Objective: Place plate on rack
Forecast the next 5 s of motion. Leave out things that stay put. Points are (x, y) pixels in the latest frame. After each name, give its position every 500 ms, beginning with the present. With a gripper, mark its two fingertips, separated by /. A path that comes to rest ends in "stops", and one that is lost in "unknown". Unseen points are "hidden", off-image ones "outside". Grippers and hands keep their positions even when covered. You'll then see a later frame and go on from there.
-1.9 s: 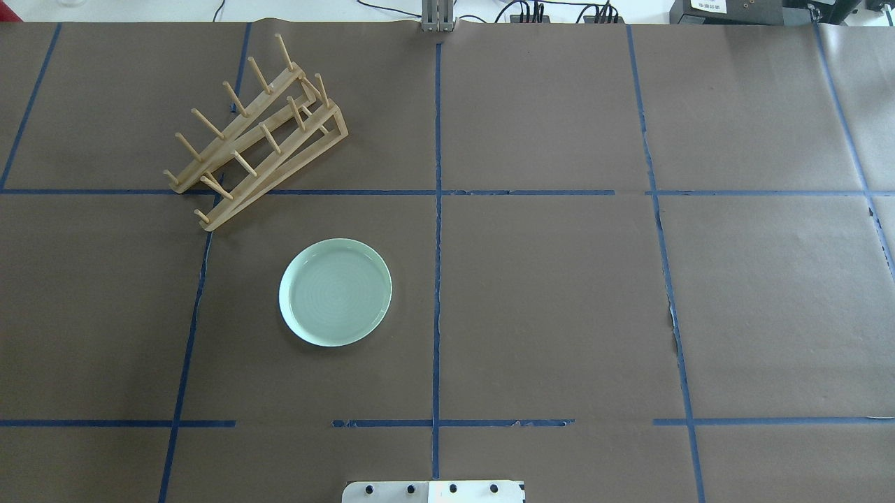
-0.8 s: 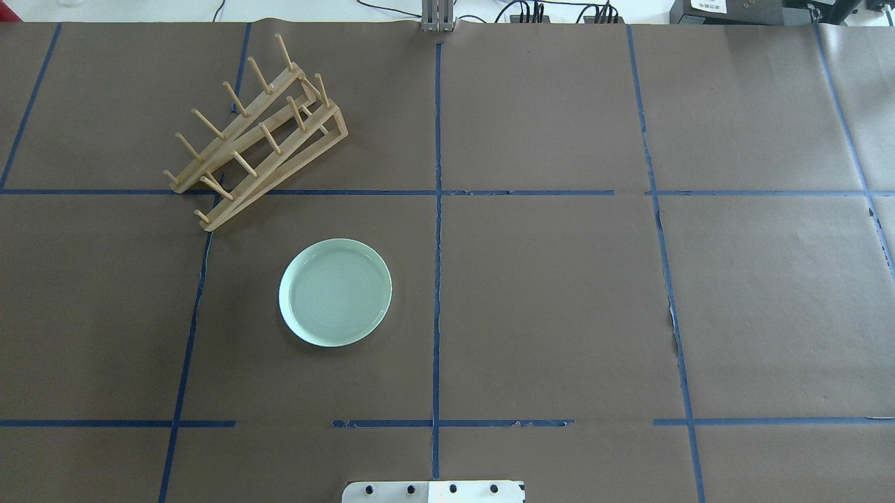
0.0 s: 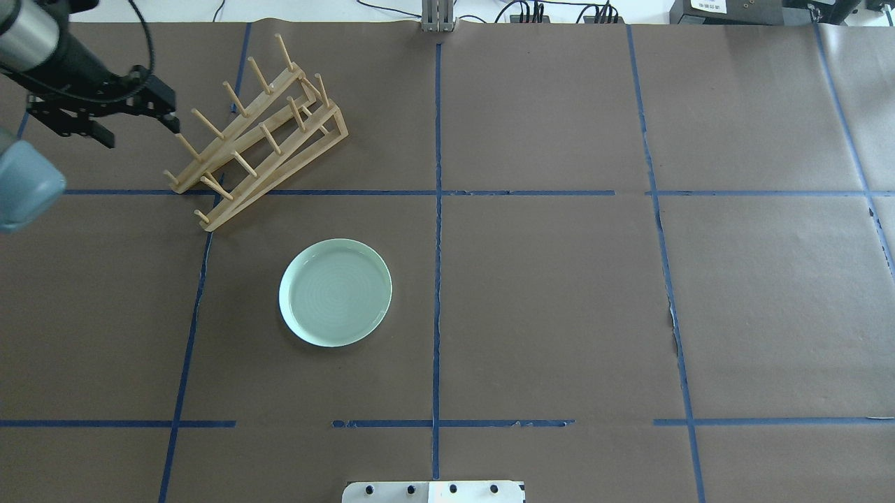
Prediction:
pale green plate: (336, 292) (336, 292) (336, 292) (336, 292) (336, 292) (336, 292) (336, 287) (333, 241) (324, 142) (315, 42) (275, 8)
robot's left gripper: (116, 140)/(176, 128) (271, 165)/(330, 147) (341, 225)/(391, 209) (362, 260)/(399, 248) (369, 270)/(391, 263) (370, 271)/(384, 266) (379, 268)/(381, 267) (400, 228)/(401, 228) (400, 86)/(402, 85) outside outside

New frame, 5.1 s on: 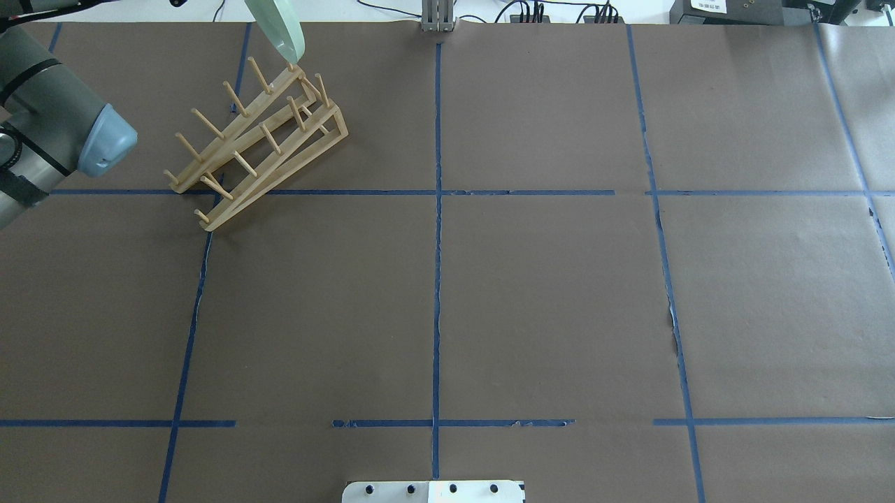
pale green plate: (270, 4) (253, 2) (256, 8) (260, 21) (268, 43) (278, 61) (282, 65) stops
robot's left gripper: outside outside outside outside (253, 1)/outside (266, 20)/(266, 19) (268, 57)/(277, 26) (223, 102)/(252, 66) (96, 132)/(140, 116) outside outside

